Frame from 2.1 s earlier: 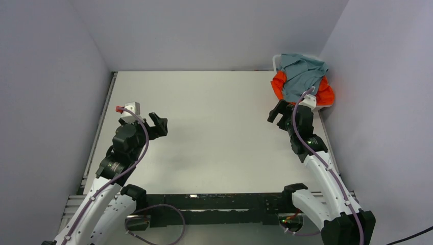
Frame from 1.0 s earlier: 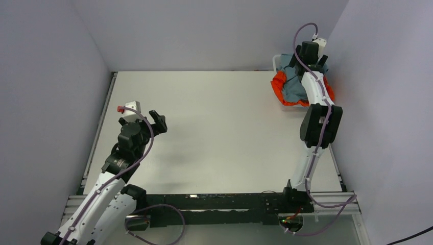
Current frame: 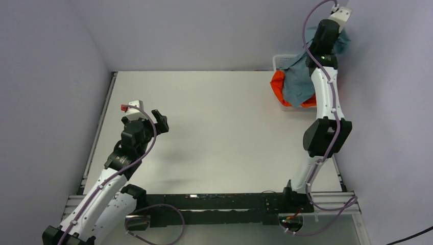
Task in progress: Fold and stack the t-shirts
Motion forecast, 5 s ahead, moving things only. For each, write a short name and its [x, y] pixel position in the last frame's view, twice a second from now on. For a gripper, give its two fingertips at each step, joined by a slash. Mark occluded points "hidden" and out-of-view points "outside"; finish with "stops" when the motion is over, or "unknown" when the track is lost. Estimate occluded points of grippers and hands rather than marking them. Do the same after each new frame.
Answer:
blue-grey t-shirt: [308, 69] [297, 57] [234, 81] [212, 128] [221, 137] [223, 138] [223, 138] [222, 138] [215, 136] [200, 123] [198, 119]
robot's left gripper: [146, 121]/[165, 116] [147, 120]/[166, 116] [147, 115]/[166, 111] [146, 126]/[164, 120] [158, 150]/[175, 144] [169, 144]/[178, 139] [176, 142]/[176, 142] [174, 140]/[174, 140] [167, 119]/[167, 119] [133, 88]/[133, 88] [75, 100]/[75, 100]
robot's right gripper: [328, 37]/[328, 38] [319, 8]/[319, 8] [247, 33]/[247, 33] [236, 96]/[237, 96] [261, 119]/[280, 126] [254, 114]/[273, 118] [224, 118]/[243, 116] [242, 121]/[244, 121] [263, 108]/[264, 108] [282, 73]/[282, 73] [349, 50]/[349, 50]

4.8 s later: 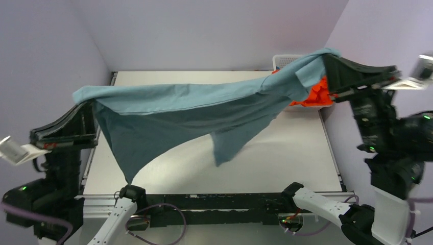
blue-grey t-shirt: [196, 114] [203, 131] [206, 141] [216, 148] [216, 148] [216, 147] [218, 142] stops
robot's left gripper: [90, 94]/[90, 94] [60, 103]/[60, 103] [142, 82]/[143, 82] [142, 111]/[159, 103] [171, 121]/[187, 115] [172, 139]/[188, 133] [171, 139]/[187, 133] [169, 142]/[185, 136] [164, 140]/[181, 134] [156, 120]/[170, 112] [157, 120]/[165, 115]
robot's right gripper: [324, 50]/[324, 50] [359, 38]/[359, 38] [272, 59]/[272, 59] [245, 88]/[262, 89] [233, 100]/[250, 103] [225, 102]/[241, 106] [223, 78]/[237, 82] [222, 73]/[237, 67] [229, 84]/[245, 78] [221, 126]/[237, 124] [227, 129]/[244, 128]

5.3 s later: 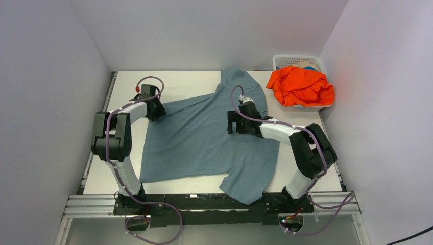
blue-grey t-shirt: [219, 140] [219, 139] [216, 136] [211, 131] [210, 131] [213, 128] [214, 125] stops
robot's left gripper: [157, 119]/[164, 115] [160, 114]/[160, 114] [159, 98]/[159, 98] [143, 83]/[155, 73] [158, 103]/[172, 94] [164, 118]/[177, 109] [165, 112]/[177, 102] [153, 132]/[168, 122] [137, 170]/[149, 155] [145, 157]/[145, 157] [145, 158]/[145, 158]
robot's right gripper: [228, 129]/[245, 128] [229, 128]/[247, 128] [230, 128]/[247, 128] [230, 128]/[247, 128] [242, 116]/[259, 119] [251, 112]/[267, 118] [249, 104]/[265, 109] [245, 117]/[263, 120] [250, 121]/[268, 126] [253, 123]/[271, 128] [240, 147]/[259, 146]

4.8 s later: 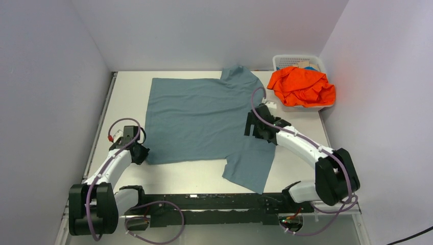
blue-grey t-shirt: [214, 124] [214, 124] [214, 124] [211, 127] [209, 127] [211, 120] [212, 115] stops
robot's left gripper: [145, 157]/[145, 157] [145, 158]/[145, 158] [145, 158]/[145, 158] [143, 168]/[143, 168] [145, 161]/[145, 161] [145, 143]/[145, 143] [142, 136]/[142, 136] [141, 130]/[142, 129] [137, 129]/[149, 114] [161, 131]/[174, 120] [159, 136]/[172, 125]
robot's right gripper: [249, 132]/[268, 135] [245, 177]/[261, 174] [249, 187]/[253, 186] [254, 195]/[255, 195] [246, 171]/[246, 171] [247, 134]/[248, 134] [251, 117]/[251, 117] [250, 107]/[251, 107] [246, 101]/[264, 102] [229, 116]/[245, 117] [238, 92]/[253, 96]

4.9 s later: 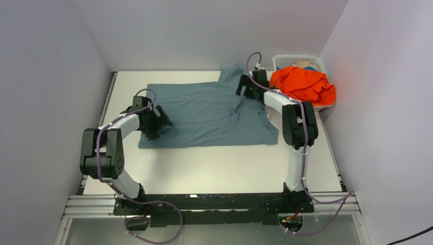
blue-grey t-shirt: [212, 113] [211, 113] [212, 117] [213, 137] [212, 140] [212, 140] [212, 140] [212, 140] [212, 140] [211, 142] [210, 144]
robot's left gripper: [159, 136]/[172, 125] [157, 131]/[171, 121] [159, 135]/[173, 125] [156, 160]/[171, 149] [148, 130]/[163, 119] [136, 109]/[151, 100] [143, 111]/[157, 104] [158, 110]/[159, 110] [157, 111]/[157, 111] [156, 112]/[156, 112] [156, 120]/[156, 120]
robot's right gripper: [236, 92]/[252, 96] [233, 108]/[250, 110] [237, 133]/[254, 135] [247, 160]/[265, 164] [242, 117]/[260, 123] [235, 81]/[252, 85] [226, 80]/[241, 82] [225, 84]/[239, 84] [231, 87]/[235, 86] [231, 93]/[231, 93] [234, 98]/[234, 98]

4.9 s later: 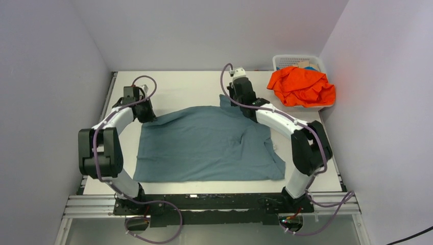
blue-grey t-shirt: [210, 143] [209, 150] [209, 153] stops
robot's left gripper: [156, 119]/[156, 119] [155, 127]/[155, 127] [153, 133]/[153, 133] [150, 140]/[153, 139] [128, 141]/[141, 128] [157, 142]/[170, 131] [152, 145]/[164, 133] [149, 147]/[162, 136] stops
robot's right gripper: [233, 96]/[233, 96] [244, 110]/[244, 110] [248, 123]/[248, 123] [250, 137]/[251, 137] [250, 145]/[269, 145] [229, 133]/[247, 134] [259, 137]/[277, 143] [250, 131]/[267, 136] [232, 143]/[246, 142] [242, 148]/[245, 148] [260, 156]/[262, 156]

